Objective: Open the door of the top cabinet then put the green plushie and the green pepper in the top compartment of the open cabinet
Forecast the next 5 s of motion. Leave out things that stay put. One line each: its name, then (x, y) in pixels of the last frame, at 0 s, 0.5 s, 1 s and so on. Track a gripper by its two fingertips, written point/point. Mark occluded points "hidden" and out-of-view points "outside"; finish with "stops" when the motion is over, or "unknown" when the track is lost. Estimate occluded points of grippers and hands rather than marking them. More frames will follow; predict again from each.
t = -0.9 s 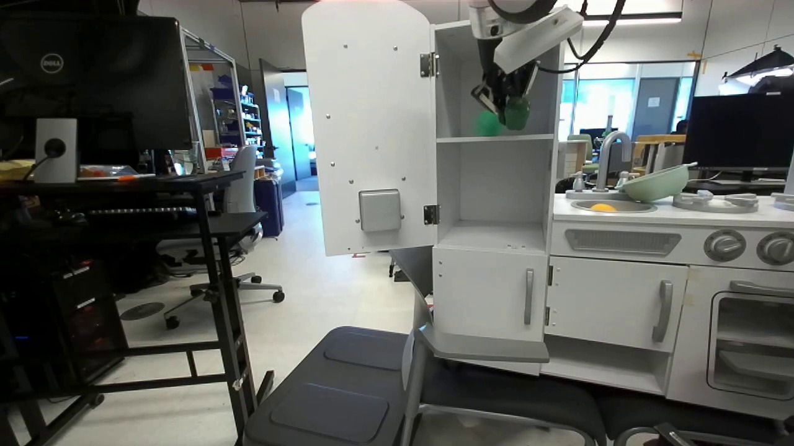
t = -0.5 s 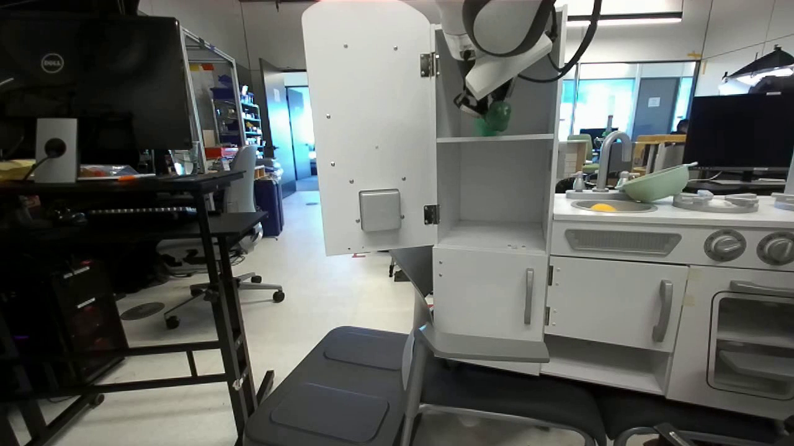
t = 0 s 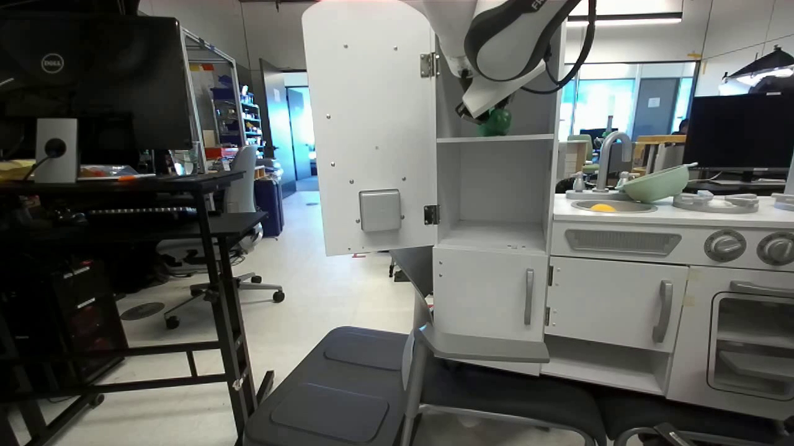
gripper: (501, 118)/(492, 124) (511, 116)/(502, 122) (516, 111)/(503, 120) (524, 102)/(492, 124) (512, 100)/(478, 122) (495, 98)/(460, 118) (480, 93)/(444, 113) (494, 96)/(459, 114) (537, 110)/(505, 125) (613, 96)/(578, 107) outside

